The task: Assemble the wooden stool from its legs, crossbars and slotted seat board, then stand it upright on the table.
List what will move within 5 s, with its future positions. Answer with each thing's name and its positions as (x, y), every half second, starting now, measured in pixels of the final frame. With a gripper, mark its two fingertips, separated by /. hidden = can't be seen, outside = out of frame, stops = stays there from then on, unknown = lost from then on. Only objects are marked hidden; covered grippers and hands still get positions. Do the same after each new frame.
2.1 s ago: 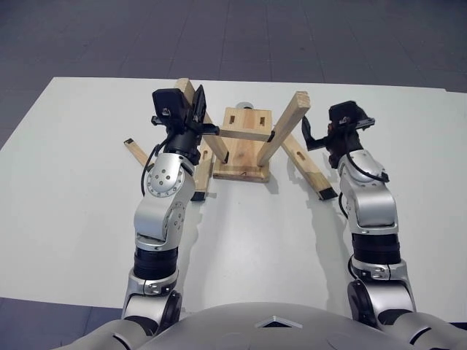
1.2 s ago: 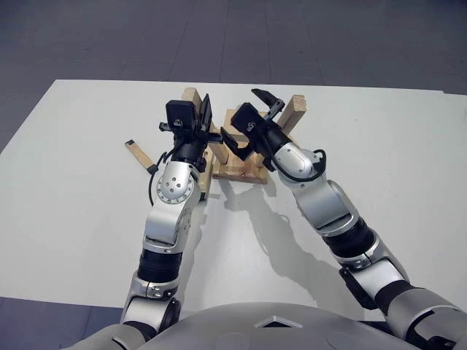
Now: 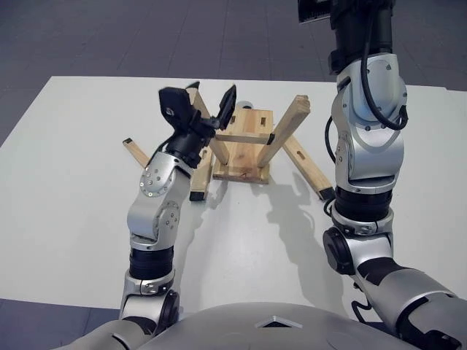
partly assembled wooden stool: (244, 137) (244, 137) (245, 135) (255, 130) (255, 130) (258, 128) (264, 125) (251, 130) (264, 120) (263, 122) (262, 124)
slotted wooden leg: (201, 163) (201, 163) (201, 163) (201, 163) (201, 163) (201, 163) (201, 163) (180, 173) stops
left gripper: (198, 82)/(235, 85) (178, 50)/(229, 53) (164, 24)/(227, 25) (153, 19)/(215, 16) (49, 12)/(120, 5) (23, 26)/(92, 8) (45, 51)/(107, 22) (58, 48)/(121, 23) (69, 47)/(131, 24) (71, 41)/(135, 20) (68, 39)/(132, 19)
right gripper: outside outside (318, 0)/(407, 0) (303, 16)/(381, 13) (237, 98)/(277, 79) (215, 129)/(236, 108) (231, 125)/(247, 111) (252, 140)/(270, 127) (276, 128)/(293, 110) (303, 84)/(331, 49) (295, 62)/(332, 16)

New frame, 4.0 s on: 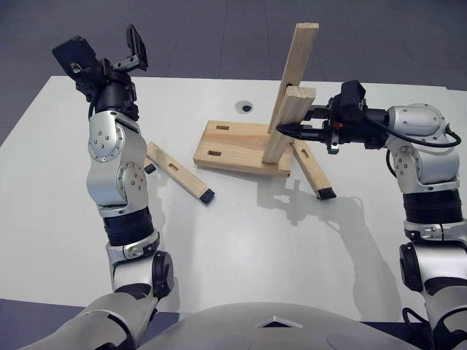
partly assembled wooden stool: (264, 120) (263, 122) (262, 124) (265, 123) (271, 121) (274, 120) (278, 121) (285, 122) stops
slotted wooden leg: (308, 163) (308, 163) (308, 163) (308, 163) (308, 163) (308, 163) (315, 160) (326, 154) stops
left gripper: (69, 47)/(131, 24) (71, 41)/(135, 20) (68, 39)/(132, 19) (48, 48)/(108, 22) (47, 47)/(107, 21) (52, 45)/(112, 20) (59, 43)/(119, 18) (57, 44)/(117, 20) (58, 49)/(117, 25) (58, 54)/(117, 30) (60, 59)/(118, 35)
right gripper: (276, 128)/(293, 110) (303, 84)/(331, 49) (295, 62)/(332, 16) (177, 117)/(215, 84) (178, 137)/(211, 111) (199, 148)/(225, 122) (232, 137)/(254, 104) (232, 133)/(253, 101) (220, 158)/(239, 127) (207, 183)/(224, 153) (209, 182)/(225, 153)

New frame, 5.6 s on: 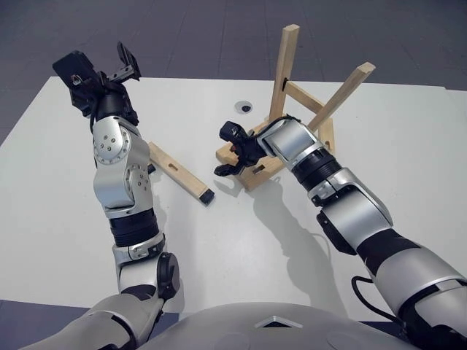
partly assembled wooden stool: (288, 121) (287, 130) (299, 120) stops
short wooden crossbar: (140, 155) (140, 155) (140, 155) (140, 155) (139, 155) (141, 154) (143, 152) (139, 156) (128, 173) (123, 184) (123, 184)
left gripper: (63, 64)/(120, 42) (55, 69)/(112, 44) (61, 71)/(117, 48) (72, 128)/(123, 116) (87, 162)/(133, 156) (103, 162)/(146, 155) (112, 160)/(154, 151) (112, 158)/(153, 152) (101, 165)/(143, 169) (87, 171)/(132, 180) (50, 182)/(102, 186)
right gripper: (215, 173)/(231, 145) (257, 211)/(251, 171) (277, 187)/(259, 152) (284, 131)/(304, 105) (288, 98)/(332, 81) (289, 98)/(331, 86) (293, 98)/(334, 87) (311, 103)/(356, 93) (310, 103)/(356, 93) (308, 101)/(354, 91) (308, 102)/(352, 93)

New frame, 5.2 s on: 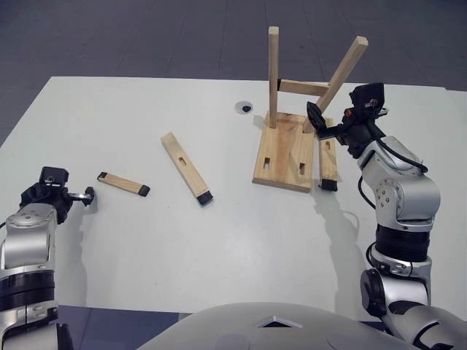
short wooden crossbar: (123, 184) (134, 178) (134, 178) (134, 178) (132, 176) (132, 122) (158, 30) (262, 77) (275, 81) (276, 81) (278, 79)
left gripper: (35, 187)/(91, 188) (46, 153)/(100, 155) (109, 178)/(155, 172) (120, 181)/(146, 177) (124, 182)/(139, 179) (120, 127)/(138, 126) (141, 33)/(167, 37) (243, 85)/(256, 98) (256, 89)/(269, 102) stops
right gripper: (308, 102)/(351, 93) (304, 102)/(347, 93) (307, 110)/(350, 102) (307, 108)/(348, 101) (309, 100)/(350, 95) (314, 91)/(353, 91) (313, 81)/(345, 86) (288, 32)/(311, 37) (272, 48)/(295, 52) (278, 46)/(295, 49) (283, 45)/(299, 48)

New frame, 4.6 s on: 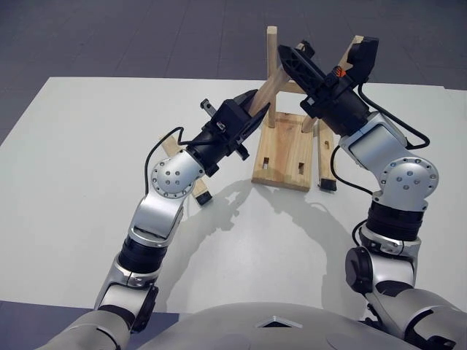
slotted wooden leg: (328, 154) (328, 154) (328, 154) (328, 154) (327, 154) (328, 156) (331, 160) (332, 160) (334, 160) stops
short wooden crossbar: (276, 81) (279, 78) (307, 99) (335, 120) (350, 132) (348, 133) (347, 137) (347, 140) (349, 138) stops
left gripper: (258, 90)/(270, 103) (254, 89)/(269, 104) (198, 76)/(231, 79) (143, 63)/(193, 53) (112, 54)/(173, 38) (117, 53)/(178, 38) (123, 53)/(184, 39) stops
right gripper: (279, 46)/(295, 49) (285, 44)/(301, 47) (316, 72)/(330, 75) (348, 100)/(358, 103) (364, 115)/(373, 118) (357, 114)/(367, 116) (352, 120)/(361, 120) (348, 115)/(364, 117) (347, 92)/(378, 95) (346, 69)/(392, 73) (344, 64)/(398, 68)

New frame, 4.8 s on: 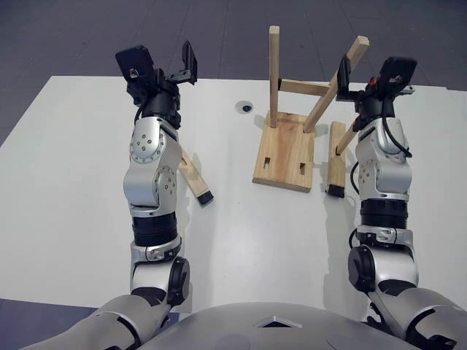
slotted wooden leg: (337, 159) (337, 158) (337, 158) (337, 157) (337, 157) (337, 157) (370, 126) hidden (269, 38) (269, 44) (268, 47)
short wooden crossbar: (352, 136) (351, 136) (350, 136) (350, 136) (351, 136) (352, 136) (394, 111) hidden (328, 28) (323, 40) (319, 42)
left gripper: (127, 51)/(188, 40) (122, 56)/(182, 43) (117, 61)/(176, 46) (112, 66)/(170, 49) (119, 72)/(176, 57) (127, 78)/(183, 67) (125, 85)/(179, 76) outside outside outside (213, 0)/(244, 0)
right gripper: (345, 55)/(400, 60) (343, 77)/(396, 80) (341, 100)/(393, 101) (339, 122)/(389, 121) (323, 163)/(367, 162) (327, 170)/(349, 169) (358, 146)/(376, 149) (374, 28)/(404, 29) (298, 70)/(326, 52) (278, 92)/(305, 71) (277, 94)/(304, 73)

